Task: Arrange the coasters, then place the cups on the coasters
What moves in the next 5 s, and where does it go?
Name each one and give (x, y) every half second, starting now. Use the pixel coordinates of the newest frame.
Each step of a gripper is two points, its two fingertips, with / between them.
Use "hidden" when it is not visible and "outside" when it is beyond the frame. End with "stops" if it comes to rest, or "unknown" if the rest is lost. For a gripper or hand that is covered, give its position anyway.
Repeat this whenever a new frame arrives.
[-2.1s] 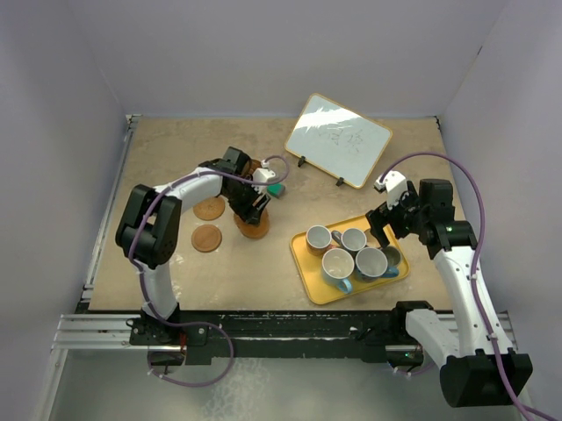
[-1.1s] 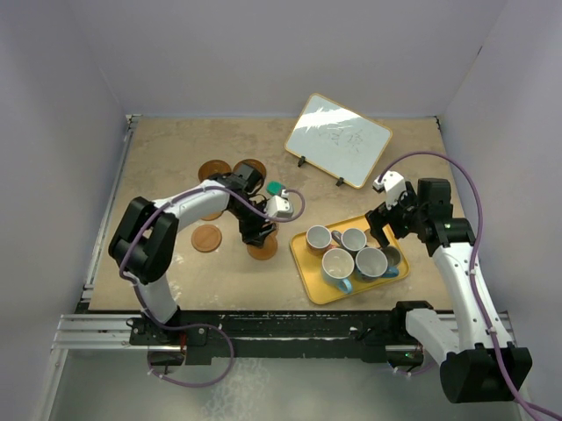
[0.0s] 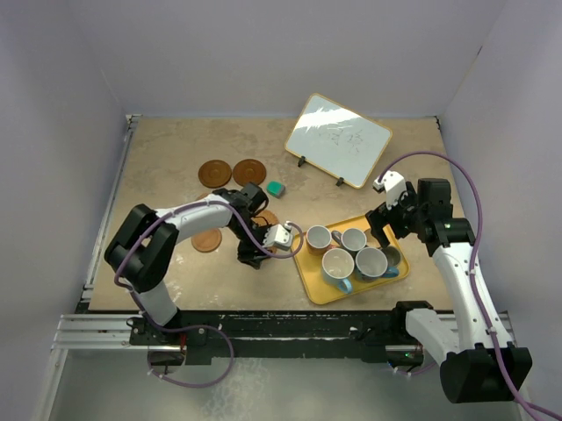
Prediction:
woven coaster: (262, 225) (262, 229) (260, 234) (259, 236) (258, 236) (250, 218) (249, 213) stops
robot's left gripper: (264, 255)/(260, 268) (262, 264)/(257, 276) (255, 274)/(249, 286) (264, 232)/(262, 249) (266, 230)/(268, 244) (252, 209)/(258, 221) (250, 202)/(256, 213) (250, 199)/(257, 211) (253, 196)/(260, 211) (263, 236)/(262, 254) (257, 225)/(258, 243)

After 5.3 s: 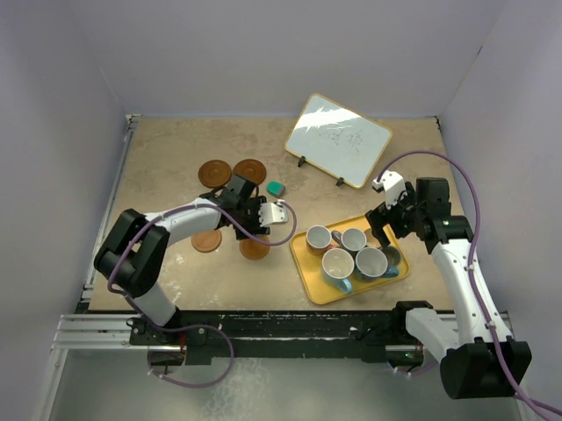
light blue mug: (337, 268) (337, 268) (337, 268) (337, 268) (337, 268) (337, 268) (337, 268) (337, 267) (337, 265) (337, 263) (324, 220)
robot's left gripper: (251, 216)/(253, 234) (248, 213)/(249, 230) (246, 214)/(247, 232) (254, 200)/(259, 220) (246, 178)/(259, 205) (228, 177)/(245, 200) (225, 179)/(242, 201) (226, 179)/(243, 200) (226, 177)/(243, 199) (226, 170)/(244, 193) (240, 160)/(257, 181)
robot's right gripper: (373, 232)/(398, 212) (373, 232)/(397, 212) (373, 232)/(398, 212) (374, 231)/(399, 210) (375, 241)/(393, 217) (354, 249)/(359, 226) (338, 256)/(338, 238) (334, 259)/(334, 249) (334, 258)/(334, 258) (334, 249)/(334, 249) (327, 194)/(328, 193)

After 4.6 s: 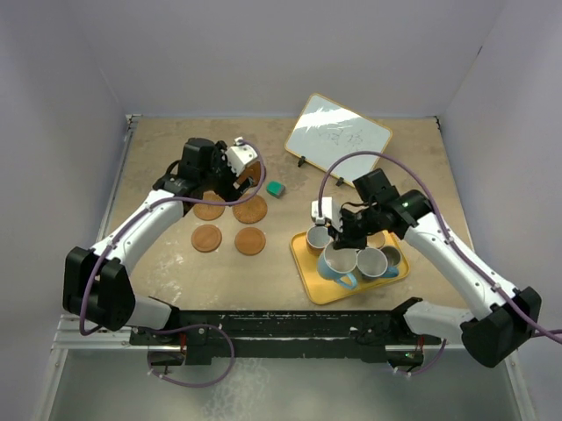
light blue mug: (337, 263) (323, 214) (320, 170) (314, 168) (310, 170) (306, 174) (296, 176) (286, 177) (263, 171) (220, 157) (212, 158)
robot's left gripper: (227, 168)/(245, 191) (241, 160)/(257, 180) (266, 157)/(281, 175) (287, 151)/(304, 161) (294, 160)/(307, 164) (301, 166)/(304, 167) (290, 169)/(293, 170) (280, 170)/(283, 171) (259, 163)/(262, 164) (205, 148)/(208, 149) (206, 154)/(208, 155)
robot's right gripper: (333, 247)/(333, 246) (327, 188)/(327, 187) (337, 162)/(338, 162) (331, 163)/(332, 163) (327, 165)/(328, 165) (322, 165)/(323, 165) (307, 169)/(309, 169) (288, 174)/(301, 170) (286, 172)/(307, 164) (315, 181)/(332, 166) (327, 214)/(341, 193)

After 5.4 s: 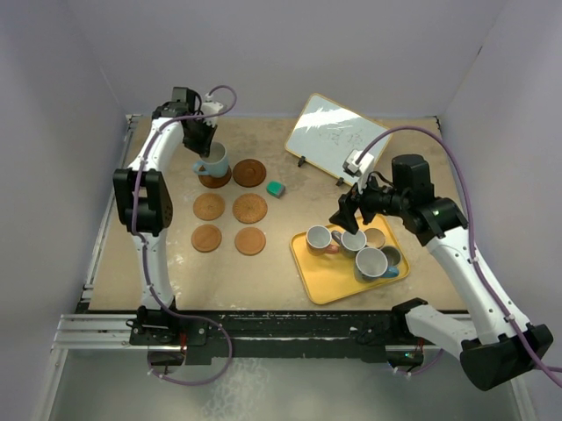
darker blue mug: (372, 265) (372, 265) (372, 265) (372, 265) (372, 265) (372, 265) (372, 265) (373, 267) (361, 237) (348, 201) (339, 173)
robot's left gripper: (207, 154)/(209, 155) (204, 158)/(206, 159) (203, 157)/(205, 157) (201, 155)/(208, 159) (193, 137)/(211, 146) (195, 149)/(215, 161) (198, 154)/(218, 166) (199, 154)/(219, 166) (211, 152)/(231, 167) (239, 126)/(261, 140) (288, 137)/(309, 148)
robot's right gripper: (330, 218)/(344, 197) (331, 218)/(345, 197) (331, 220)/(345, 199) (332, 221)/(347, 199) (353, 241)/(366, 217) (375, 257)/(380, 233) (373, 259)/(375, 246) (374, 255)/(375, 254) (368, 227)/(368, 227) (344, 159)/(344, 158) (346, 146)/(347, 146)

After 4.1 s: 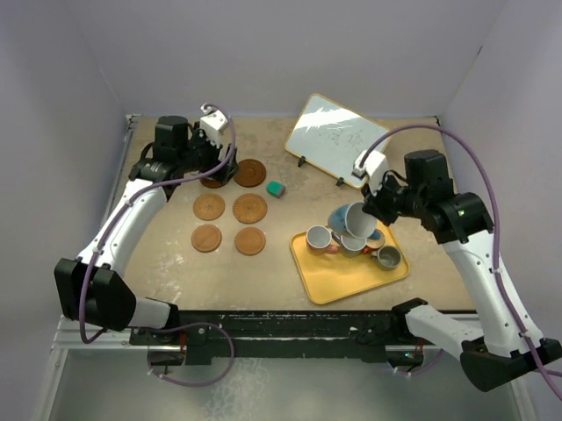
darker blue mug: (354, 221) (345, 193) (336, 165) (329, 149) (323, 152) (310, 153) (291, 154) (264, 152) (247, 153) (246, 157) (246, 160)
robot's left gripper: (220, 153)/(240, 167) (252, 124)/(273, 137) (298, 142)/(319, 151) (308, 143)/(329, 148) (312, 147)/(315, 148) (299, 144)/(302, 145) (288, 146)/(290, 147) (245, 140)/(247, 142) (241, 142)/(243, 144) (240, 146)/(242, 147) (241, 151)/(243, 152)
robot's right gripper: (364, 206)/(365, 206) (344, 153)/(345, 153) (347, 146)/(347, 146) (342, 146)/(343, 146) (336, 151)/(336, 151) (314, 155)/(322, 155) (305, 156)/(322, 153) (325, 168)/(343, 158) (328, 207)/(340, 191) (332, 208)/(345, 191) (332, 209)/(345, 192)

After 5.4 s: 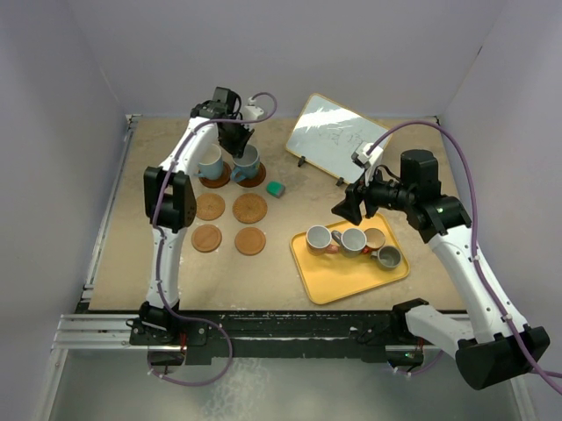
pink mug: (320, 240) (320, 240) (320, 240) (320, 240) (320, 240) (320, 240) (320, 240) (320, 240) (319, 238) (315, 215) (311, 172)
robot's left gripper: (242, 155)/(243, 156) (241, 155)/(243, 157) (241, 155)/(243, 156) (240, 155)/(243, 157) (238, 147)/(246, 155) (222, 116)/(240, 133) (213, 148)/(231, 167) (207, 155)/(226, 175) (209, 160)/(228, 179) (221, 156)/(241, 173) (260, 150)/(282, 162)
robot's right gripper: (332, 209)/(345, 192) (332, 209)/(345, 192) (332, 209)/(345, 192) (332, 209)/(345, 192) (333, 209)/(346, 191) (344, 216)/(356, 195) (330, 224)/(336, 205) (324, 230)/(331, 218) (323, 234)/(325, 231) (320, 202)/(321, 201) (321, 162)/(323, 162)

